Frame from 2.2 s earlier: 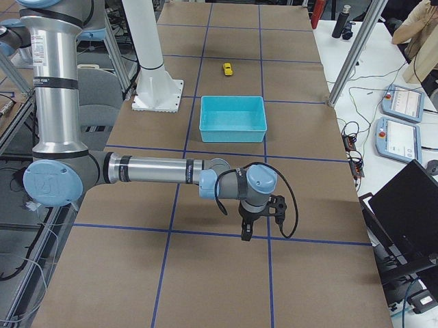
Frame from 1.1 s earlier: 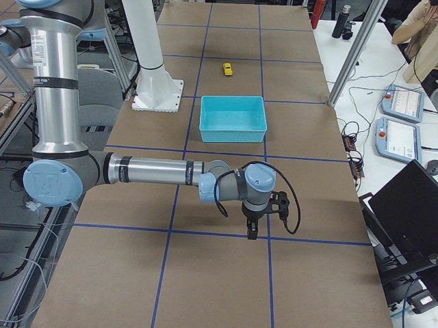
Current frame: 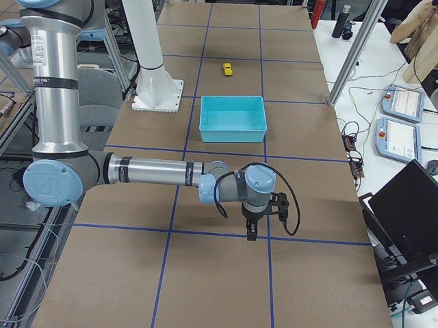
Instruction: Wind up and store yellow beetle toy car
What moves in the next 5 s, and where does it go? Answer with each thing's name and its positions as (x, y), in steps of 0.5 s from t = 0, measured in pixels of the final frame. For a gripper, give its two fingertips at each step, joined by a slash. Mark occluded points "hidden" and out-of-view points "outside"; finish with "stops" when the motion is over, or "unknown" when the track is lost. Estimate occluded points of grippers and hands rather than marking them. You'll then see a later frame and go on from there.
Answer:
robot's left gripper: outside outside (258, 2)/(251, 8) (246, 27)/(234, 31) (235, 44)/(221, 47) (233, 54)/(219, 56) (232, 62)/(218, 63) (232, 67)/(219, 68) (233, 70)/(220, 70) stops

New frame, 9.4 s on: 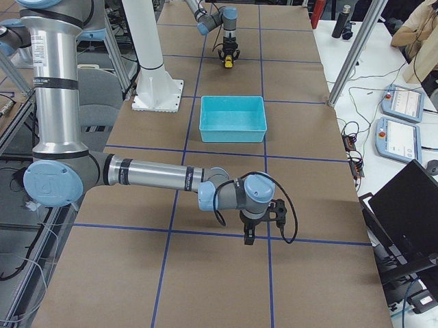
yellow beetle toy car: (229, 61) (228, 61) (228, 61) (229, 67) (233, 86) (236, 98) stops
robot's left gripper: (233, 66)/(225, 66) (231, 64)/(224, 64) (231, 61)/(224, 61) (235, 58)/(223, 59) (237, 56)/(224, 57) (237, 54)/(225, 55) (247, 43)/(235, 44) (259, 21)/(248, 26) (260, 6)/(253, 12) outside/(252, 1) outside
robot's right gripper: (247, 216)/(247, 240) (247, 216)/(247, 240) (247, 216)/(247, 239) (247, 216)/(247, 239) (247, 215)/(247, 238) (247, 215)/(247, 238) (247, 214)/(247, 237) (254, 203)/(256, 226) (258, 176)/(264, 197) (261, 149)/(271, 167) (259, 129)/(271, 143)

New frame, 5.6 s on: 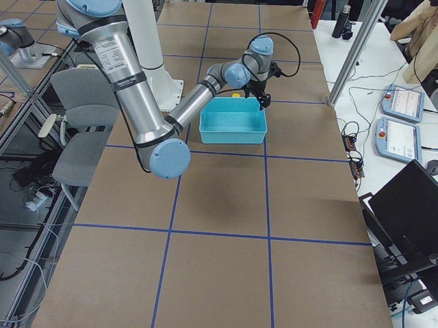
robot's right gripper: (247, 98)/(261, 109) (238, 83)/(253, 90) (230, 86)/(245, 92) (226, 84)/(241, 88) (222, 87)/(237, 89) (224, 92)/(239, 92) (228, 94)/(243, 94) (231, 94)/(246, 95) (230, 97)/(245, 98) (231, 99)/(243, 100) (233, 99)/(240, 99)

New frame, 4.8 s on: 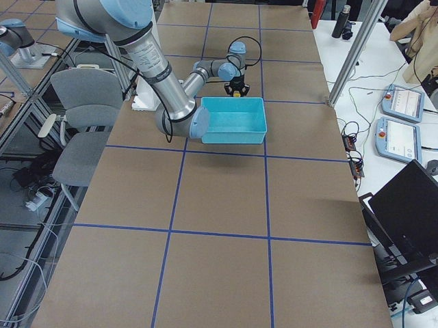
yellow beetle toy car: (237, 98) (235, 95) (233, 92) (232, 94) (231, 110) (234, 118) (233, 120) (232, 122) (230, 125) stops
robot's right gripper: (233, 100)/(241, 100) (232, 94)/(239, 94) (230, 83)/(237, 84) (227, 94)/(236, 94) (227, 110)/(235, 109) (230, 118)/(238, 118) (228, 120)/(236, 120) (227, 120)/(236, 120) (224, 116)/(241, 116) (228, 115)/(246, 117) (233, 152)/(252, 161)

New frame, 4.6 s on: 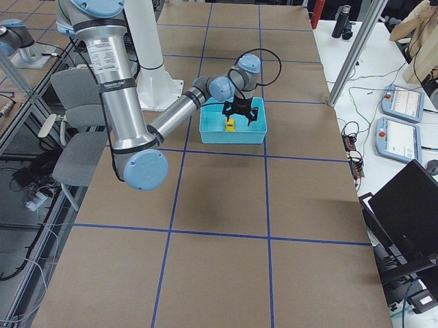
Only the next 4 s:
robot's right gripper: (229, 122)/(248, 126) (233, 165)/(252, 177) (220, 201)/(228, 224) (211, 224)/(211, 249) (218, 230)/(214, 256) (220, 234)/(216, 259) (220, 232)/(217, 258) (221, 232)/(218, 258) (229, 227)/(224, 252)

